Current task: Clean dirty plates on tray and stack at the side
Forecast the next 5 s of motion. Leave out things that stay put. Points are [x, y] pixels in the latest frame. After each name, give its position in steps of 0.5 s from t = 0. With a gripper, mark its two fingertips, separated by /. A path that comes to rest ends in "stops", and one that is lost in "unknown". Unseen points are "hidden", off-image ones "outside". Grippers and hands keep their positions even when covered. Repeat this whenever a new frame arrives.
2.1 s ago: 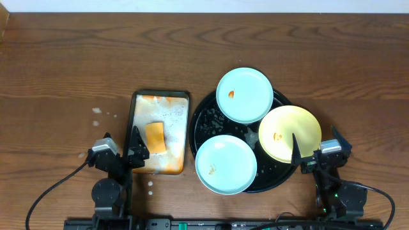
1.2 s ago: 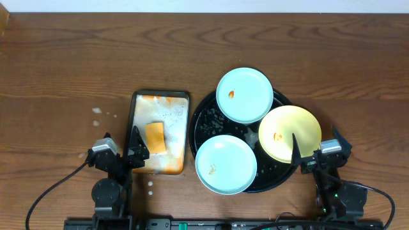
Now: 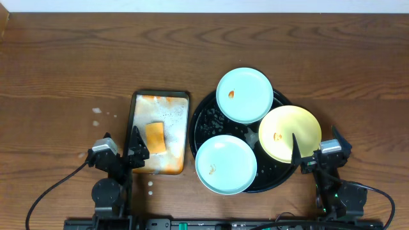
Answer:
robot's left gripper: [112, 137]/[137, 132] [112, 137]/[137, 132] [114, 136]/[139, 132] [134, 135]/[156, 135] [128, 112]/[152, 106] [140, 120]/[165, 111] [134, 127]/[161, 117] [141, 137]/[159, 130] [152, 137]/[160, 135] [159, 135]/[160, 135] [161, 123]/[162, 123]
robot's right gripper: [294, 134]/[330, 127] [294, 134]/[330, 127] [294, 134]/[331, 127] [290, 133]/[326, 123] [287, 118]/[318, 113] [273, 103]/[298, 105] [257, 113]/[280, 112] [254, 116]/[279, 112] stops

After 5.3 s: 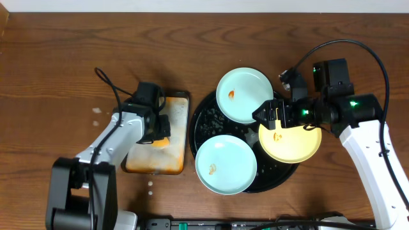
orange sponge: [159, 134] [160, 132] [167, 118] [194, 87] [227, 78] [240, 89] [239, 95] [234, 96] [213, 86] [174, 97] [160, 106]
robot's left gripper: [162, 131]/[163, 130] [163, 131]/[164, 131] [163, 115]/[164, 115] [202, 77]/[204, 77] [226, 79]/[227, 79] [243, 95]/[244, 95] [235, 94]/[236, 94] [221, 90]/[222, 91] [200, 83]/[201, 83] [158, 95]/[159, 94] [159, 105]/[160, 105]
robot's right gripper: [254, 115]/[279, 112] [260, 111]/[288, 107] [266, 96]/[289, 95] [265, 92]/[280, 91] [267, 96]/[274, 96] [269, 99]/[272, 99] [269, 100]/[271, 100] [266, 101]/[268, 101] [269, 100]/[269, 100] [283, 85]/[283, 85] [276, 81]/[276, 81]

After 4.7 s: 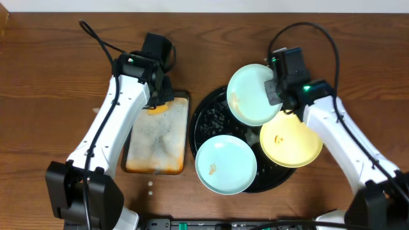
orange sponge: [159, 101] [159, 108] [164, 104] [193, 94] [223, 98] [243, 114] [236, 118] [234, 116] [232, 115] [230, 114] [224, 110]
mint plate with red stain: [255, 95] [251, 94] [252, 95] [256, 103] [249, 112] [251, 112] [252, 116] [250, 115] [247, 114] [245, 114] [243, 114]
robot's left gripper: [158, 100]/[159, 99] [159, 106]/[160, 106] [160, 104]/[161, 104] [199, 93]/[200, 93] [223, 97]/[224, 97] [245, 114]/[246, 114] [235, 117]/[236, 117] [229, 116]/[230, 116] [227, 115]/[228, 115] [226, 114]/[227, 114] [218, 113]/[219, 113]
robot's right gripper: [281, 83]/[281, 83] [272, 81]/[272, 81] [271, 86]/[271, 86] [282, 94]/[282, 94] [277, 104]/[277, 104] [278, 105]/[278, 105] [279, 104]/[279, 104] [281, 107]/[281, 107] [271, 115]/[282, 116] [272, 114]/[272, 114] [270, 116]/[270, 116]

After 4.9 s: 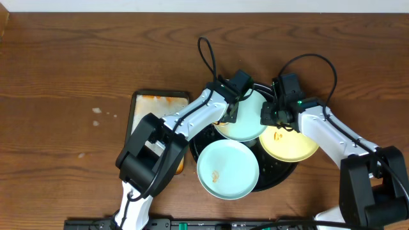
orange sponge: [227, 114] [212, 97] [163, 107] [155, 113] stops
mint plate with red stain: [241, 114] [252, 114] [258, 106] [252, 105] [248, 103] [247, 101] [246, 100] [245, 99] [245, 99] [258, 101] [306, 100]
robot's left gripper: [219, 114]/[220, 114] [198, 97]/[202, 97] [161, 105]/[162, 105] [153, 112]/[155, 111] [154, 113]/[155, 112] [153, 113]/[156, 112] [153, 114]/[156, 113] [153, 114]/[156, 113] stops
robot's right gripper: [270, 116]/[270, 116] [281, 113]/[281, 113] [287, 99]/[287, 99] [272, 90]/[272, 90] [267, 90]/[267, 90] [266, 87]/[266, 87] [267, 88]/[267, 88] [267, 88]/[267, 88] [267, 88]/[267, 88] [279, 91]/[279, 91] [335, 97]/[335, 97]

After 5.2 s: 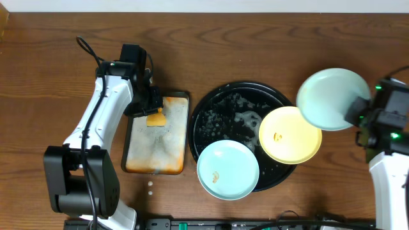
orange sponge: [155, 114] [155, 114] [154, 120] [152, 129] [152, 129] [161, 132] stops
mint plate with red stain: [334, 99] [350, 112] [350, 121] stops
robot's left gripper: [155, 110]/[158, 109] [155, 110]/[158, 109] [156, 112]/[158, 112] [157, 123]/[163, 122] [152, 124]/[159, 123] [156, 123]/[168, 121] [162, 125]/[175, 127] [164, 130]/[173, 132] [159, 127]/[169, 129] [167, 130]/[168, 131] [165, 132]/[166, 132]
robot's right gripper: [366, 108]/[366, 108] [384, 130]/[384, 130] [363, 102]/[376, 113] [307, 111]/[322, 114] stops

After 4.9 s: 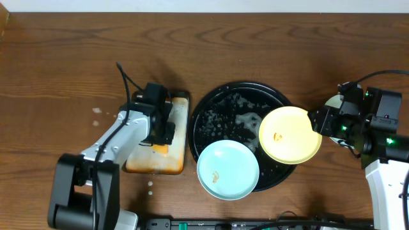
orange sponge: [163, 138] [163, 118] [165, 126] [164, 116] [161, 107] [149, 110] stops
yellow plate: [290, 135] [290, 135] [290, 135] [290, 135] [290, 135] [290, 135] [281, 129] [264, 123] [257, 121] [257, 118] [257, 117]
robot's left gripper: [166, 135]/[167, 136] [166, 115]/[167, 115] [168, 126]/[169, 126] [170, 101]/[171, 101] [162, 105]/[163, 105] [151, 106]/[152, 106] stops
robot's right gripper: [309, 112]/[324, 116] [310, 113]/[324, 115] [310, 117]/[324, 120] [315, 119]/[328, 123] [293, 126]/[306, 128] [314, 134]/[326, 138] [311, 137]/[311, 137] [288, 124]/[288, 124] [284, 125]/[284, 125] [285, 118]/[285, 118] [283, 121]/[283, 121]

